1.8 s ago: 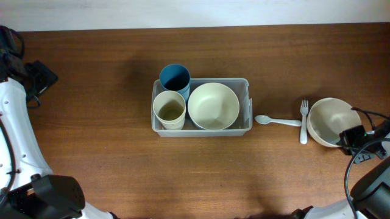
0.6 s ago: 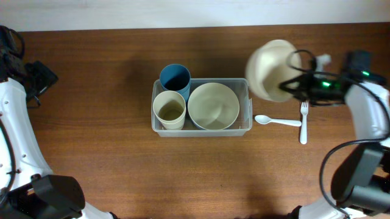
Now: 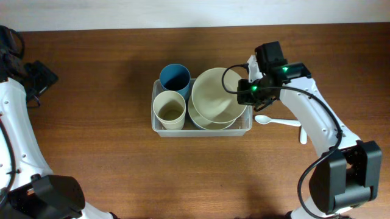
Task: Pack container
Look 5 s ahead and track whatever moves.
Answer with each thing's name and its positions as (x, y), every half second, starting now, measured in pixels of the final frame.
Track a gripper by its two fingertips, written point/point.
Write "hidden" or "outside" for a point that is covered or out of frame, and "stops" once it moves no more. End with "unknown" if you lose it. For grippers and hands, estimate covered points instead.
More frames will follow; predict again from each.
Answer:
cream bowl: (219, 96) (218, 98) (213, 104) stops
robot's right gripper: (239, 99)/(240, 99) (238, 101)/(239, 101) (232, 106)/(240, 106) (231, 100)/(241, 101) (270, 84)/(282, 86) (286, 105)/(297, 109) (276, 126)/(285, 131) (270, 117)/(276, 125) (262, 115)/(267, 123) (267, 116)/(271, 125) (272, 116)/(275, 124)

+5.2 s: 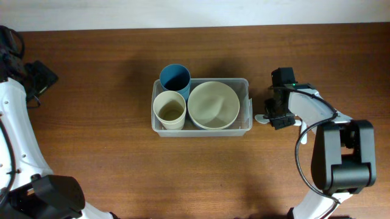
white plastic spoon: (278, 120) (280, 120) (286, 104) (274, 90) (265, 92) (258, 98) (251, 104) (240, 110) stops
robot's right gripper: (273, 118)/(274, 122) (274, 118)/(275, 119) (285, 110)/(285, 110) (272, 90)/(272, 90) (251, 100)/(252, 100) (249, 106)/(249, 106) (247, 106)/(248, 106) (240, 105)/(244, 106) (268, 89)/(274, 91) (340, 96)/(346, 99) (316, 113)/(325, 118)

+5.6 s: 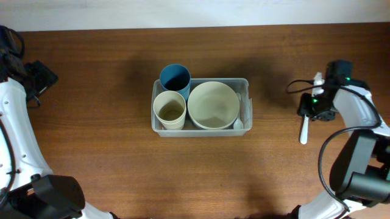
white plastic fork: (305, 122) (305, 122) (305, 122) (305, 122) (305, 122) (305, 113) (302, 86) (260, 85) (250, 97) (248, 106) (241, 108)
robot's right gripper: (299, 112)/(312, 115) (299, 117)/(313, 120) (299, 119)/(310, 121) (302, 118)/(307, 119) (304, 118)/(306, 118) (307, 113)/(308, 113) (299, 79)/(300, 80) (255, 78)/(256, 78) (247, 93)/(248, 94) (243, 103)/(244, 103) (238, 100)/(245, 101)

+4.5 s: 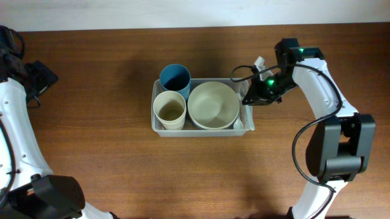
white plastic fork: (248, 106) (241, 108) (238, 111) stops
robot's right gripper: (243, 103)/(244, 103) (238, 100)/(245, 101) (241, 92)/(248, 93) (299, 66)/(331, 72) (305, 65)/(342, 73) (305, 65)/(342, 73) (331, 101)/(375, 114) (308, 112)/(345, 118) (277, 127)/(309, 124) (275, 130)/(308, 127) (273, 133)/(305, 132)

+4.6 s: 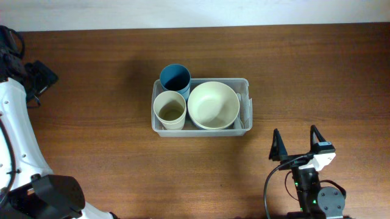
robot's left gripper: (18, 107)/(45, 81) (18, 107)/(45, 81) (18, 107)/(45, 81) (18, 107)/(45, 81) (20, 102)/(46, 76) (31, 58)/(66, 38) (68, 114)/(101, 107) (87, 132)/(119, 128) (93, 139)/(126, 136) stops

